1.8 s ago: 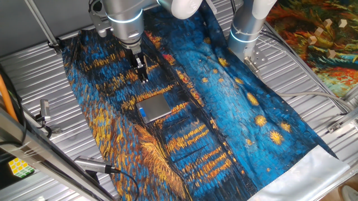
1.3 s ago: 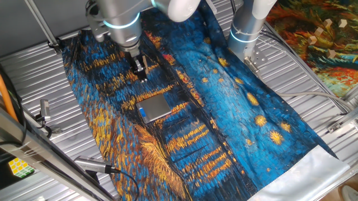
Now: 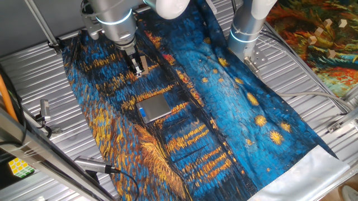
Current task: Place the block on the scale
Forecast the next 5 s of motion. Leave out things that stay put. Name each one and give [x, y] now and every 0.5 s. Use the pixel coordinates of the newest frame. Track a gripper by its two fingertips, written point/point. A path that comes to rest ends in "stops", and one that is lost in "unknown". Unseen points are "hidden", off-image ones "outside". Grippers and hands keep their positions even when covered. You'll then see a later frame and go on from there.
black two-finger gripper: [140, 75]/[136, 67] [140, 75]/[137, 67] [140, 74]/[136, 65] [131, 61]/[129, 55] [129, 56]/[126, 50] [126, 52]/[124, 46] [126, 53]/[123, 47] [126, 56]/[123, 50] stops

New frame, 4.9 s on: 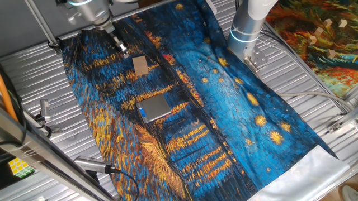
black two-finger gripper: [126, 57]/[124, 51] [127, 57]/[124, 51] [127, 56]/[125, 50] [130, 58]/[127, 51] [133, 60]/[130, 53] [136, 62]/[133, 55] [137, 63]/[134, 56] [138, 64]/[135, 57] [138, 65]/[135, 58] stops

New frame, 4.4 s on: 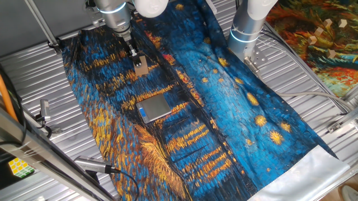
black two-finger gripper: [139, 66]/[136, 59] [139, 66]/[136, 59] [140, 67]/[137, 59] [140, 67]/[137, 59] [141, 67]/[138, 60] [142, 68]/[139, 60] [143, 70]/[139, 62] [144, 72]/[140, 63] [143, 72]/[140, 64] [142, 71]/[140, 64] [140, 66]/[138, 60]

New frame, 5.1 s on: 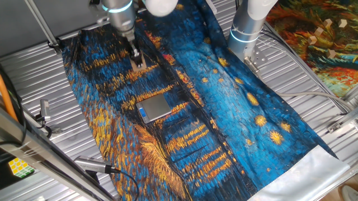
wooden block: [138, 62] [136, 68] [134, 75] [134, 77] [134, 77] [134, 79] [131, 85] [128, 91] [126, 96] [129, 96] [134, 97]
black two-finger gripper: [140, 66]/[138, 60] [138, 73]/[135, 67] [135, 80]/[133, 73] [135, 83]/[133, 76] [136, 83]/[134, 76] [136, 85]/[134, 78] [133, 92]/[131, 84] [130, 98]/[128, 90] [128, 103]/[126, 95] [131, 103]/[129, 95] [136, 104]/[134, 96]

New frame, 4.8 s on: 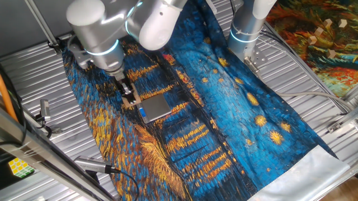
wooden block: [131, 96] [138, 99] [145, 103] [148, 105] [149, 102] [147, 107] stops
black two-finger gripper: [133, 103]/[131, 95] [140, 106]/[138, 98] [147, 109]/[145, 101] [150, 111]/[148, 103] [152, 107]/[149, 99] [153, 108]/[149, 97] [153, 108]/[149, 97] [153, 108]/[149, 97] [153, 108]/[149, 97] [144, 106]/[140, 95] [133, 102]/[129, 92]

